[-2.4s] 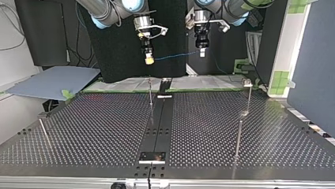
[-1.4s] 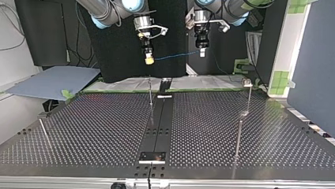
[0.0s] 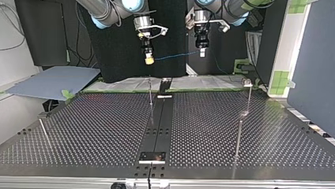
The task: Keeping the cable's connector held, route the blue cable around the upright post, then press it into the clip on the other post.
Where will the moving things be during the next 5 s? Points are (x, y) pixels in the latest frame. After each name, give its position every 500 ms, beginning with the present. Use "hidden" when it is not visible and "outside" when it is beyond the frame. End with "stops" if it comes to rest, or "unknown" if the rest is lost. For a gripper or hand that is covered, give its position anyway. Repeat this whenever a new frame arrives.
robot's right gripper: (150, 60) (150, 60) (150, 60) (150, 60) (150, 60) (150, 60) (151, 58) (153, 50) (148, 55) (147, 55) (150, 59)

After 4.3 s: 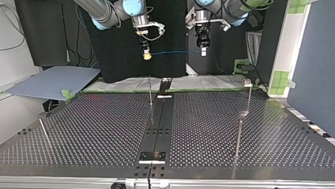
blue cable: (192, 52) (193, 57) (194, 62) (199, 76) (205, 87) (214, 94) (219, 104) (223, 119) (227, 134) (230, 140) (225, 135)
robot's left gripper: (203, 54) (205, 54) (211, 66) (225, 82) (236, 95) (252, 102) (271, 112) (279, 131) (287, 147) (285, 150) (263, 144)
robot's right gripper: (147, 55) (148, 55) (152, 68) (151, 82) (154, 90) (165, 95) (168, 108) (163, 126) (164, 140) (167, 141) (168, 136)

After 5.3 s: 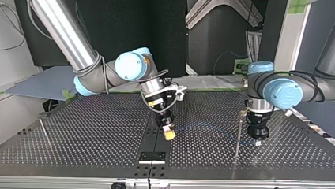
blue cable: (223, 132) (221, 131) (220, 127) (218, 122) (216, 117) (215, 113) (214, 111) (213, 109) (212, 108) stops
robot's left gripper: (258, 144) (249, 137) (244, 133) stops
robot's right gripper: (171, 132) (172, 119) (172, 108) (169, 99) (168, 89) (166, 83) (165, 76) (162, 71) (158, 69) (155, 66) (152, 64)

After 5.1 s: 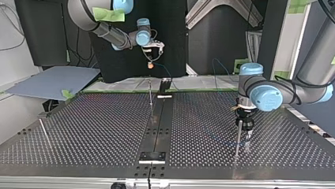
robot's left gripper: (244, 133) (244, 133) (246, 133) (247, 133) (248, 133) (248, 132) (249, 130) (249, 128) (245, 123) (247, 122) (251, 119)
robot's right gripper: (151, 64) (147, 65) (143, 63) (137, 62) (131, 66) (131, 64) stops

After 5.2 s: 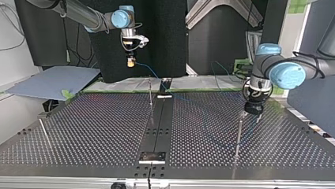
robot's left gripper: (251, 118) (249, 119) (250, 117) (245, 112) (247, 102) (254, 106) (255, 112) (251, 123) (252, 121) (251, 117) (256, 120)

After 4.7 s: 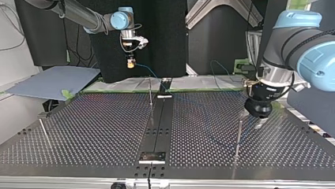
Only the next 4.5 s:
robot's left gripper: (253, 120) (256, 120) (254, 120) (248, 116) (251, 115) (254, 114) (244, 114) (227, 119) (205, 120) (204, 124)

